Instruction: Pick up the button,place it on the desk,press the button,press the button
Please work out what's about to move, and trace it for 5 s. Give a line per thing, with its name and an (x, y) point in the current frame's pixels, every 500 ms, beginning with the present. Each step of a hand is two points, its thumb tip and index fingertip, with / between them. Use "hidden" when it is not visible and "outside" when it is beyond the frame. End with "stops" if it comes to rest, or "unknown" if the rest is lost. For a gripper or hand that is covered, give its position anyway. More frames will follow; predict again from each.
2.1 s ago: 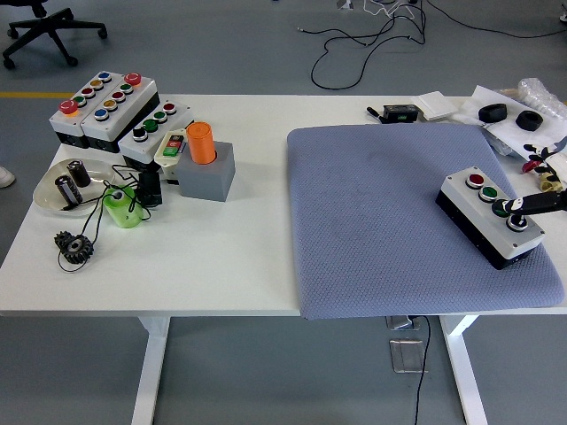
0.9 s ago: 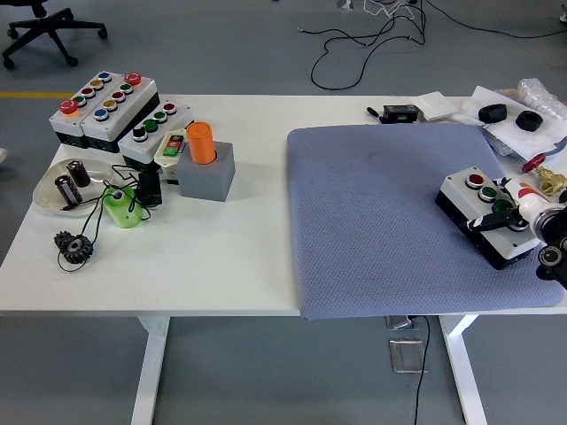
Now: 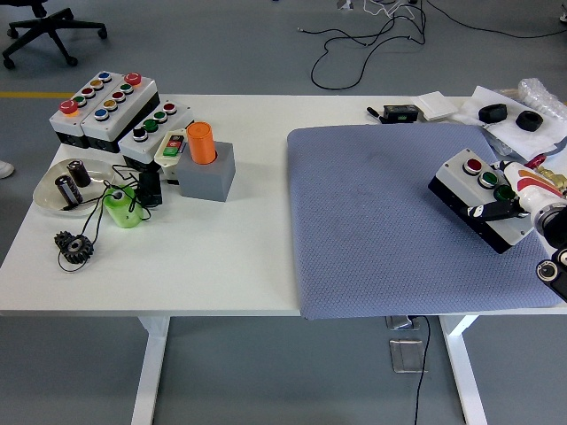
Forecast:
white and black four-button control box: (483, 200) (395, 239) (392, 231) (400, 231) (406, 236) (399, 234) stops
white and black five-fingered robot hand: (462, 212)/(490, 166) (386, 263)/(375, 205) (385, 257)/(366, 200) (394, 256)/(370, 203) (403, 259)/(377, 207) (404, 252)/(373, 192) (401, 232)/(375, 169) (394, 202)/(377, 140) (407, 227)/(385, 206) (396, 233)/(376, 215) (392, 238)/(374, 221)

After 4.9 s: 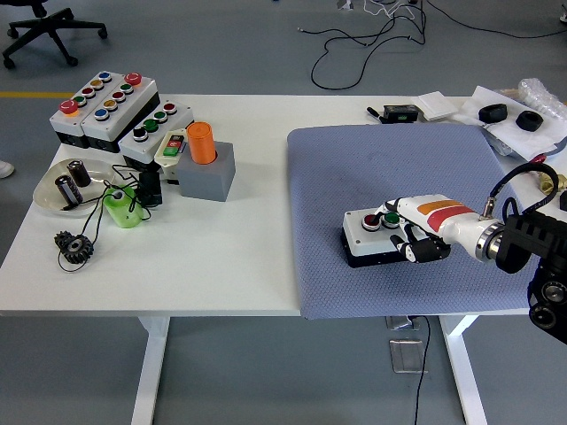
white and black five-fingered robot hand: (392, 237)/(374, 220) (396, 239)/(377, 221) (413, 222)/(393, 205) (416, 229)/(396, 214) (417, 233)/(397, 218) (426, 216)/(409, 197) (468, 134)/(462, 95) (540, 100)/(543, 83) (557, 118)/(565, 96) (558, 135)/(565, 116) (553, 136)/(559, 120)

